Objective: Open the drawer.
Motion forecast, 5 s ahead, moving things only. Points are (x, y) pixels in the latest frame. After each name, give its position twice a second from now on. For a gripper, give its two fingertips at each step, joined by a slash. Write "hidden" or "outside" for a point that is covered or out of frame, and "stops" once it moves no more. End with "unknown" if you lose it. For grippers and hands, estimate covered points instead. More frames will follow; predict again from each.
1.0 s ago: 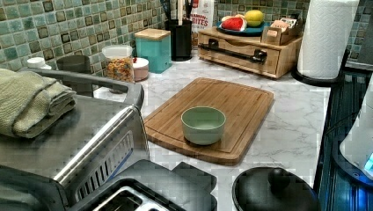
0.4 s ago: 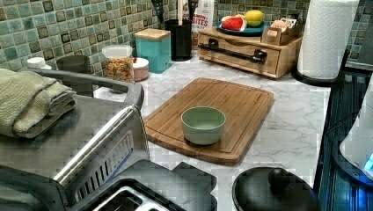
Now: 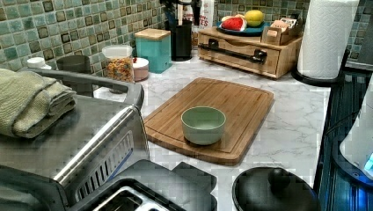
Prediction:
black robot gripper: (173, 30)/(198, 24) (188, 31)/(209, 23) (203, 33)/(221, 22) (213, 39)/(231, 27) (219, 43)/(234, 33) (217, 50)/(232, 41) (213, 58)/(228, 49) (211, 62)/(226, 52) (211, 65)/(226, 54) (211, 66)/(226, 55) (202, 68)/(219, 57)

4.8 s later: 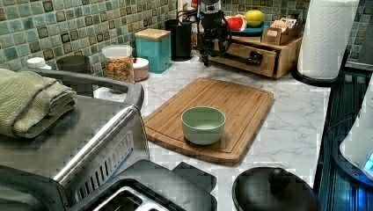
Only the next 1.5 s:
wooden drawer with black handle: (237, 55) (232, 57) (224, 62) (221, 64)
black robot gripper: (206, 66)/(222, 56) (194, 71)/(212, 60) (178, 78)/(197, 66) (173, 79)/(193, 68)

